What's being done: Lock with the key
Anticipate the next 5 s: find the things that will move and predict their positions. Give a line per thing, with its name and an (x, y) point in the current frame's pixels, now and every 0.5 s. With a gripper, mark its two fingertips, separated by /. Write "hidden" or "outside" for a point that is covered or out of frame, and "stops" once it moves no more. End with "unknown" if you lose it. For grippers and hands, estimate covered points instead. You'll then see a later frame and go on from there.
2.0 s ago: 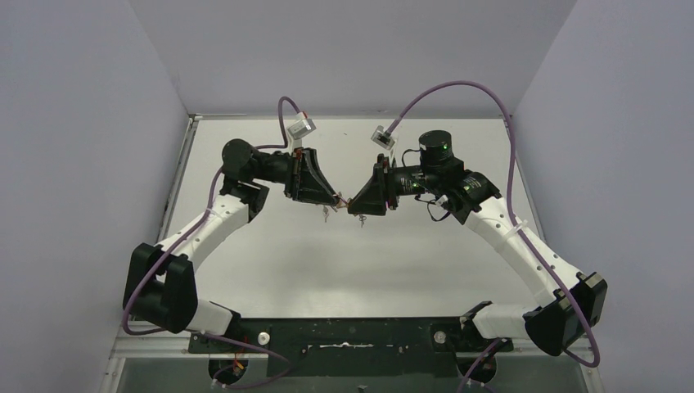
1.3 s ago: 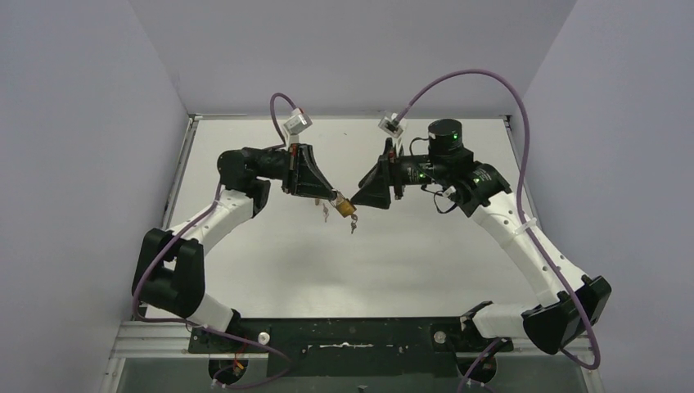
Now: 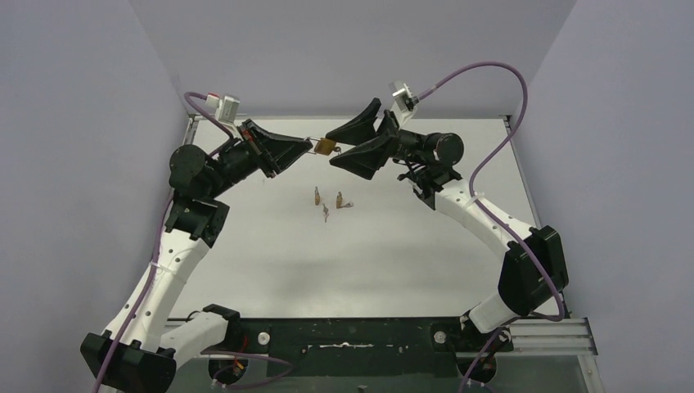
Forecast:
brass padlock: (322, 145) (321, 146) (330, 146) (340, 144) (339, 163) stops
silver keys on a ring: (337, 151) hidden hidden (364, 152) (360, 168) stops
robot's left gripper: (310, 142)/(310, 142) (309, 141)/(309, 141) (307, 140)/(308, 140) (302, 136)/(301, 152) (319, 150)/(310, 158) (330, 165)/(323, 171) (330, 165)/(330, 165) (329, 167)/(329, 167) (331, 166)/(331, 166) stops
robot's right gripper: (330, 159)/(326, 139) (324, 157)/(323, 144) (322, 147)/(322, 146) (347, 145)/(345, 144) (345, 160)/(343, 159) stops

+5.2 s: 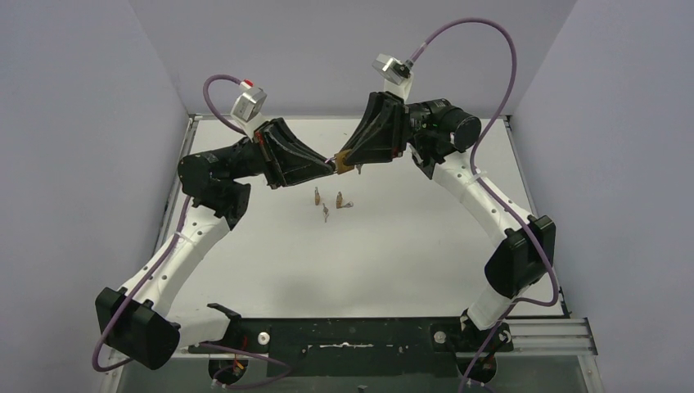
robot's left gripper: (337, 167)/(337, 167) (338, 168)/(338, 168) (338, 169)/(338, 169) (333, 166)/(333, 166) (333, 166)/(333, 166) (333, 166)/(333, 166) (334, 167)/(334, 167) (330, 166)/(330, 166) (332, 170)/(332, 170) (329, 168)/(329, 168) (322, 161)/(322, 161)

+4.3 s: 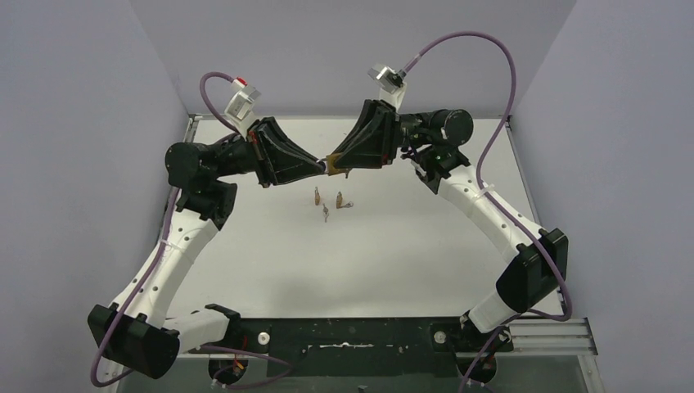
brass padlock: (332, 165) (333, 166) (334, 167) (334, 168) (333, 168) (329, 164) (333, 164) (335, 152) (330, 143) stops
silver keys on a ring: (347, 170) (348, 171) (350, 171) (351, 174) (350, 174) (346, 167) (352, 171) (358, 164) (352, 152) stops
robot's left gripper: (328, 166)/(328, 166) (322, 162)/(322, 162) (330, 168)/(330, 168) (332, 172)/(332, 172) (330, 169)/(330, 169) (325, 163)/(325, 163) (330, 166)/(330, 166) (327, 147)/(327, 147) (319, 141)/(319, 141) stops
robot's right gripper: (330, 165)/(328, 163) (331, 163)/(329, 161) (331, 168)/(329, 166) (332, 172)/(330, 170) (329, 170)/(328, 168) (327, 165)/(326, 163) (329, 168)/(328, 166) (349, 144)/(344, 134) (364, 145)/(361, 133) (355, 158)/(354, 147) (349, 161)/(347, 151)

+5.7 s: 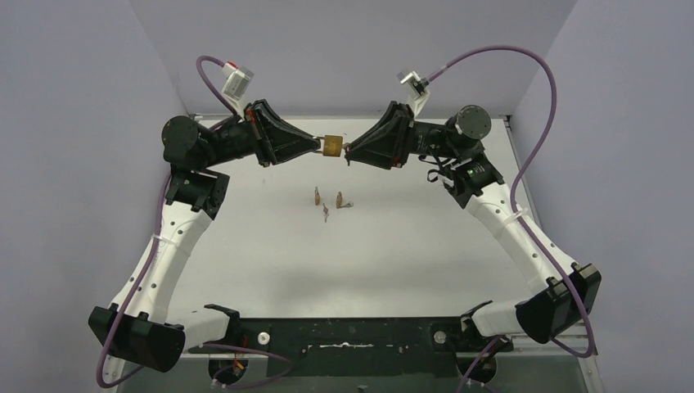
brass padlock: (329, 145) (327, 144) (323, 141) (321, 141) (321, 141) (321, 142) (320, 142) (319, 141) (336, 143) (353, 177) hidden
silver keys on a ring: (347, 152) (349, 148) (342, 147) (340, 147) (339, 145) (341, 145) (345, 142) (349, 139) (389, 151) (419, 185) (407, 205)
robot's left gripper: (320, 142)/(320, 142) (319, 141)/(319, 141) (314, 138)/(314, 138) (313, 138)/(313, 138) (312, 139)/(312, 139) (312, 139)/(312, 139) (312, 140)/(312, 140) (310, 139)/(310, 139) (324, 140)/(324, 140) (349, 173)/(349, 173) (362, 177)/(362, 177)
robot's right gripper: (345, 154)/(345, 151) (346, 151)/(346, 149) (372, 147)/(372, 147) (362, 159)/(362, 143) (346, 155)/(347, 141) (340, 154)/(339, 142) (335, 147)/(335, 143) (345, 138)/(345, 138) (390, 149)/(391, 149) (421, 184)/(421, 184) (410, 204)/(410, 204)

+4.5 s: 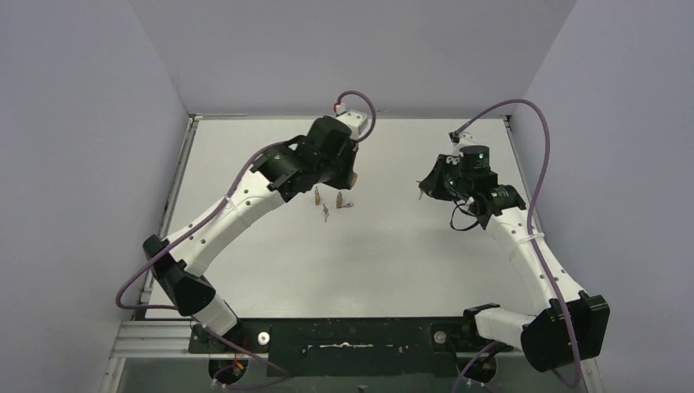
brass padlock: (354, 178) hidden (367, 193) (366, 198) stops
silver keys on a ring: (421, 187) (407, 206) (387, 204) (382, 202) stops
robot's left gripper: (349, 175)/(349, 175) (362, 179)/(362, 179) (367, 187)/(367, 187) (362, 194)/(362, 194) (364, 195)/(364, 195) stops
robot's right gripper: (422, 186)/(422, 186) (408, 204)/(408, 204) (387, 204)/(387, 204) (385, 198)/(385, 198) (382, 200)/(384, 201) (388, 196)/(396, 199) (411, 176)/(420, 179) (416, 178)/(425, 182) stops

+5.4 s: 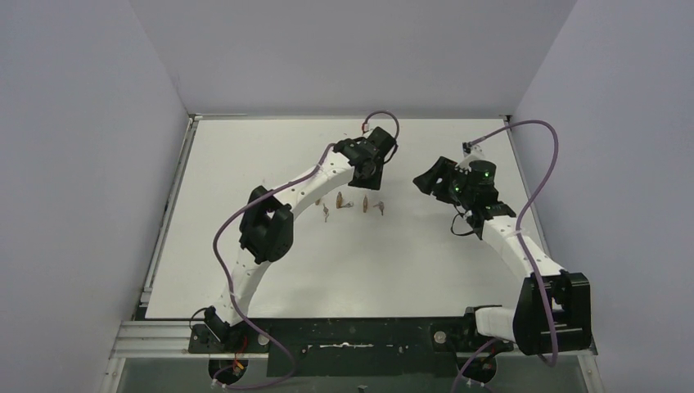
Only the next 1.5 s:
robot's left gripper: (360, 185)/(369, 186) (308, 152)/(341, 156) (222, 173)/(257, 168) (219, 170)/(254, 166)
robot's right gripper: (417, 181)/(431, 186) (421, 180)/(446, 187) (435, 175)/(462, 186) (439, 177)/(467, 188)

